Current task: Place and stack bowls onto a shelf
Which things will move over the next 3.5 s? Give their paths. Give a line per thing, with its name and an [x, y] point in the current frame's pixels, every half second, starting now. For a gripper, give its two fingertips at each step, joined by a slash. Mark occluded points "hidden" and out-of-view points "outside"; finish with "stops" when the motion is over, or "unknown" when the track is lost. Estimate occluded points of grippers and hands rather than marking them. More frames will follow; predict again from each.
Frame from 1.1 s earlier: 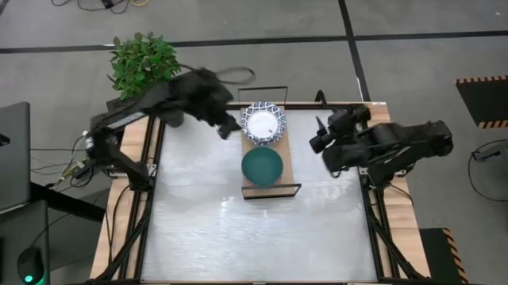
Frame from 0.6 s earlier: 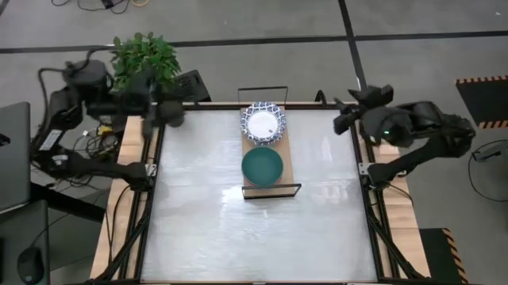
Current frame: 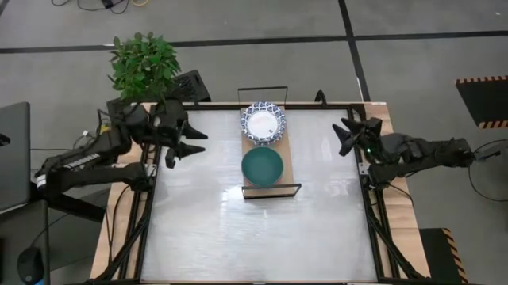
robot's left gripper: [207, 136]/[204, 147] [203, 143]/[201, 152] [201, 148]/[201, 156] [201, 153]/[202, 161] [201, 154]/[202, 161] [197, 147]/[198, 154] [197, 148]/[198, 155] [196, 144]/[198, 151]
robot's right gripper: [333, 124]/[341, 118] [331, 136]/[338, 131] [326, 140]/[333, 135] stops

